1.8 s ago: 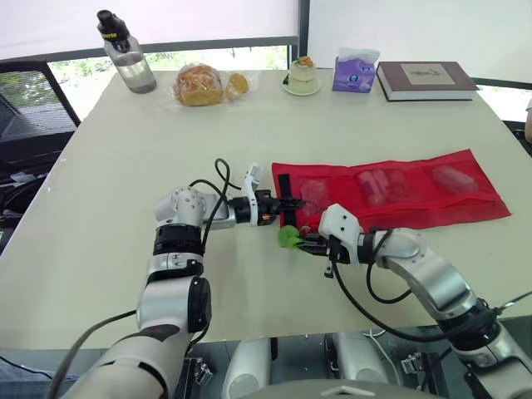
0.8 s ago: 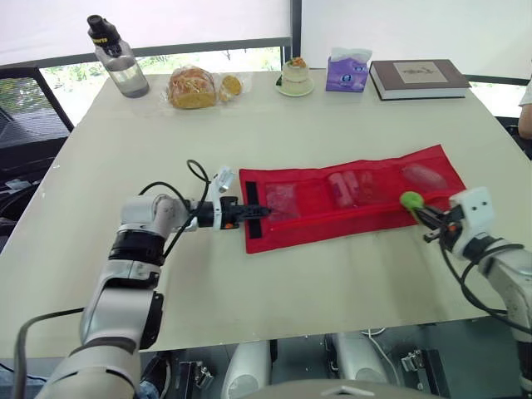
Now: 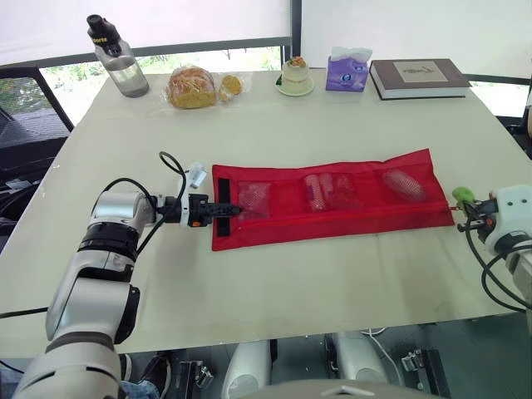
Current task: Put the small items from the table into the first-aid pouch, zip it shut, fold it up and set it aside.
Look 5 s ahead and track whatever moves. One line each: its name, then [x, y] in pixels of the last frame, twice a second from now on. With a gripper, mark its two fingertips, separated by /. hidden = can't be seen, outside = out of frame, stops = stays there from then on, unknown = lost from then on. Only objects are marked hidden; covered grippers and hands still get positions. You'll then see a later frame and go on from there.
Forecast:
red first-aid pouch: [332, 202] [307, 200] [305, 200] [317, 199] [313, 198] [299, 197] [301, 196] [348, 196] [321, 201] [298, 203] [297, 204]
green ring zipper charm: [463, 197] [450, 216] [447, 215] [460, 222] [454, 215] [435, 211] [430, 208] [477, 199] [394, 185] [325, 202] [298, 205]
left gripper: [242, 209]/[242, 211] [219, 208]/[219, 210] [206, 205]/[206, 209] [218, 190]/[231, 214] [265, 175]/[272, 212] [278, 170]/[283, 213] [284, 166]/[290, 209] [286, 160]/[293, 203] [283, 156]/[290, 198] [270, 155]/[281, 196] [250, 172]/[266, 203]
right gripper: [466, 204]/[463, 206] [493, 206]/[490, 218] [462, 214]/[430, 215] [445, 230]/[416, 228] [436, 223]/[407, 218] [411, 208]/[399, 209] [411, 203]/[406, 207] [459, 188]/[454, 191] [376, 196]/[373, 201] [324, 221]/[321, 227] [320, 209]/[310, 248]

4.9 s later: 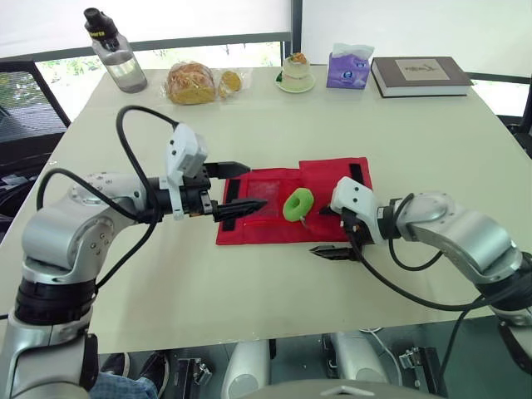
red first-aid pouch: [296, 204] [301, 204] [305, 204] [308, 205] [290, 205] [275, 197] [287, 190] [305, 190] [309, 193] [313, 198] [314, 200]
green ring zipper charm: [298, 204] [300, 205] [303, 206] [305, 208] [288, 209] [274, 206] [283, 216] [289, 225] [295, 230] [302, 237] [302, 238]
left gripper: [251, 170]/[268, 202] [245, 190]/[255, 210] [238, 211]/[242, 218] [234, 225]/[235, 228] [213, 226]/[214, 229] [204, 196]/[204, 199] [239, 178]/[239, 182] [290, 177]/[290, 181] [307, 186]/[307, 190] [320, 196]/[320, 200] [328, 199]/[331, 207]
right gripper: [318, 212]/[309, 250] [329, 189]/[317, 230] [340, 166]/[326, 210] [340, 154]/[325, 200] [345, 164]/[331, 205] [338, 185]/[331, 201] [311, 193]/[310, 196] [302, 193]/[301, 197] [325, 188]/[324, 191] [394, 198]/[392, 202] [402, 197]/[392, 215]

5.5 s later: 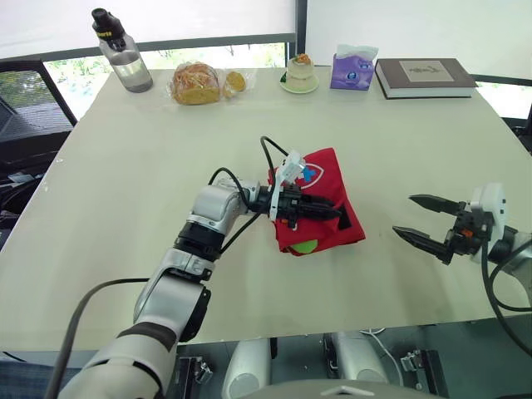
left gripper: [335, 203]/[342, 214] [340, 201]/[346, 214] [346, 201]/[351, 211] [357, 211]/[358, 214] [372, 227]/[372, 229] [366, 188]/[366, 191] [336, 155]/[336, 158] [304, 129]/[305, 131] [248, 135]/[264, 163] [226, 148]/[243, 185] [227, 147]/[243, 187]
right gripper: [408, 197]/[391, 227] [410, 200]/[393, 230] [411, 204]/[394, 234] [410, 204]/[394, 235] [408, 204]/[392, 235] [407, 205]/[391, 235] [409, 203]/[393, 233] [411, 200]/[394, 230] [383, 175]/[368, 199] [355, 186]/[341, 200] [343, 195]/[338, 200]

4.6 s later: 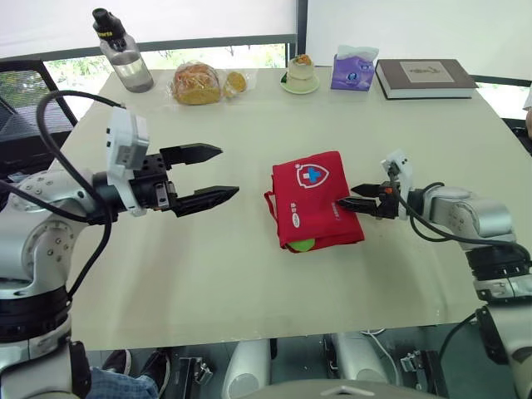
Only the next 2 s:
red first-aid pouch: [316, 202] [314, 194] [351, 171] [387, 148] [424, 125]
green ring zipper charm: [301, 238] [297, 229] [326, 192] [355, 155] [385, 118]
left gripper: [223, 150]/[239, 189] [229, 146]/[244, 187] [223, 153]/[242, 190] [217, 159]/[239, 192] [212, 165]/[236, 195]
right gripper: [350, 190]/[336, 201] [341, 196]/[338, 199] [369, 181]/[358, 185] [397, 165]/[377, 170] [426, 150]/[396, 155]

